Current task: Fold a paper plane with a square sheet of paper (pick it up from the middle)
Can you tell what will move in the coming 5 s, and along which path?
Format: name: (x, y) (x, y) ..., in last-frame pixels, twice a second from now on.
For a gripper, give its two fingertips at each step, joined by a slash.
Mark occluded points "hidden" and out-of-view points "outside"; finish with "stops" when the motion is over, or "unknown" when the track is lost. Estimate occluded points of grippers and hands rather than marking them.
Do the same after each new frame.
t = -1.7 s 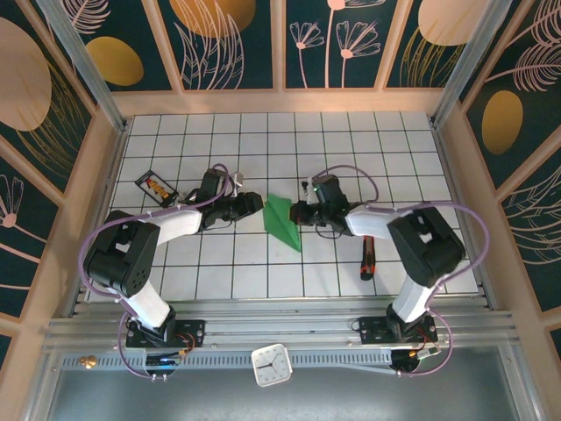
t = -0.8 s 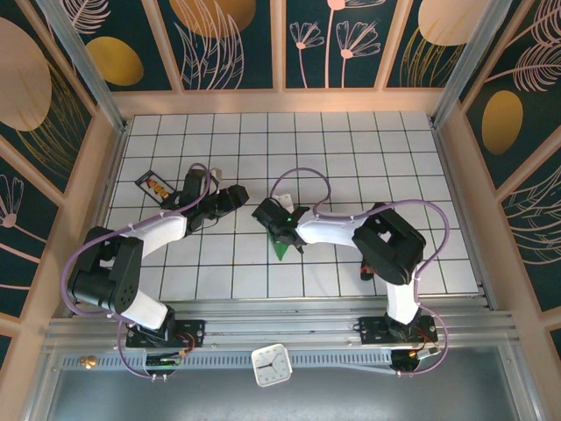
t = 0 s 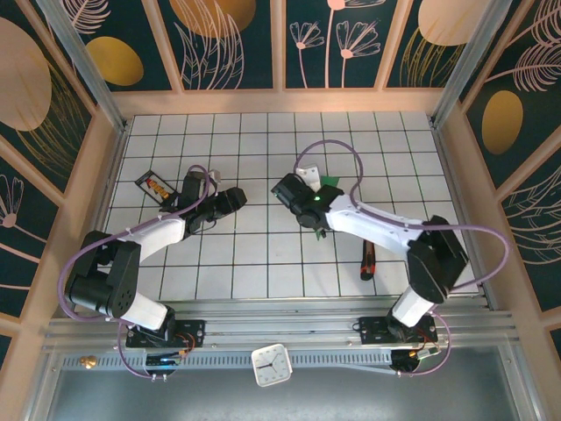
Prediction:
green folded paper: (326, 202) (313, 209) (300, 217) (288, 225) (291, 222) (295, 219) (299, 215) (303, 212) stops
robot's left gripper: (230, 204)/(243, 197) (209, 204)/(223, 196) (226, 211)/(238, 203) (270, 216)/(276, 213) (278, 213)/(279, 213) (285, 206)/(286, 206) (302, 195)/(308, 198) (290, 209)/(291, 209) (296, 216)/(296, 216) stops
robot's right gripper: (318, 198)/(318, 198) (282, 226)/(282, 226) (272, 208)/(289, 205) (301, 212)/(324, 212) (301, 219)/(322, 219) (300, 219)/(317, 220) (321, 210)/(333, 213) (330, 208)/(342, 213) (325, 211)/(339, 216) (318, 213)/(330, 218) (314, 213)/(325, 218)

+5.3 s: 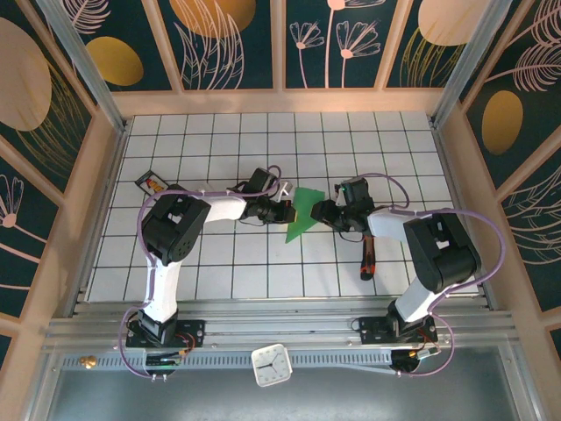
green folded paper: (304, 211) (304, 211) (304, 211) (297, 215) (290, 218) (287, 219) (285, 220) stops
robot's left gripper: (294, 219)/(295, 219) (294, 219)/(295, 219) (294, 219)/(294, 219) (292, 219)/(293, 219) (276, 230)/(284, 232) (275, 232)/(288, 238) (277, 226)/(290, 233) (279, 228)/(290, 234) (280, 230)/(287, 234) (279, 232)/(285, 235) (279, 235)/(284, 238)
robot's right gripper: (312, 214)/(322, 219) (313, 213)/(322, 218) (315, 215)/(321, 219) (317, 216)/(317, 216) (303, 220)/(304, 220) (297, 221)/(297, 222) stops

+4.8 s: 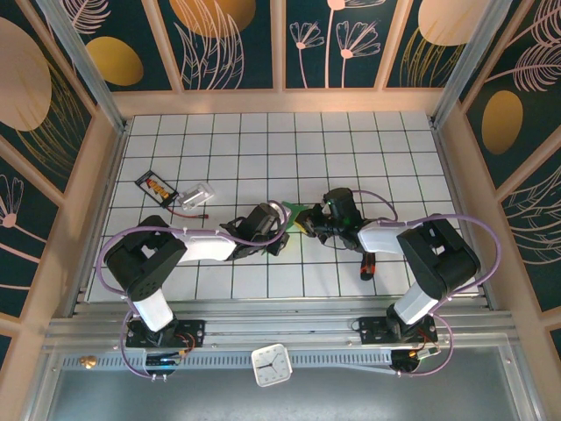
robot's right gripper: (295, 221)/(296, 223) (298, 218)/(300, 221) (298, 220)/(300, 224) (302, 225)/(306, 230) (299, 220)/(304, 226) (298, 221)/(300, 223) (298, 221)/(298, 222) (297, 222)/(297, 222) stops

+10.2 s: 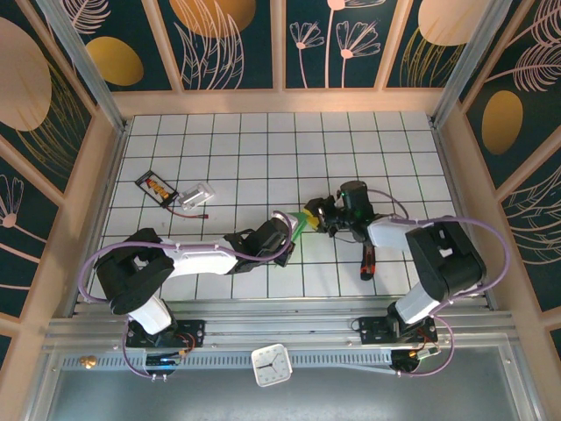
green folded paper: (292, 232) (302, 239) (303, 241) (300, 242) (297, 244) (294, 245) (291, 245) (289, 245) (287, 246) (284, 248) (283, 248)
robot's left gripper: (288, 243)/(289, 244) (296, 249)/(297, 250) (299, 252)/(299, 252) (300, 255)/(300, 255) (298, 255)/(298, 255) (292, 257)/(293, 257) (288, 256)/(289, 256) (284, 255)/(284, 255) (282, 258)/(283, 258) stops
robot's right gripper: (304, 210)/(307, 218) (314, 203)/(321, 208) (317, 209)/(326, 211) (318, 213)/(327, 216) (317, 216)/(327, 218) (312, 219)/(319, 221) (305, 225)/(310, 225) (303, 229)/(307, 229) (302, 230)/(305, 230) (294, 232)/(297, 232) (286, 236)/(287, 236)

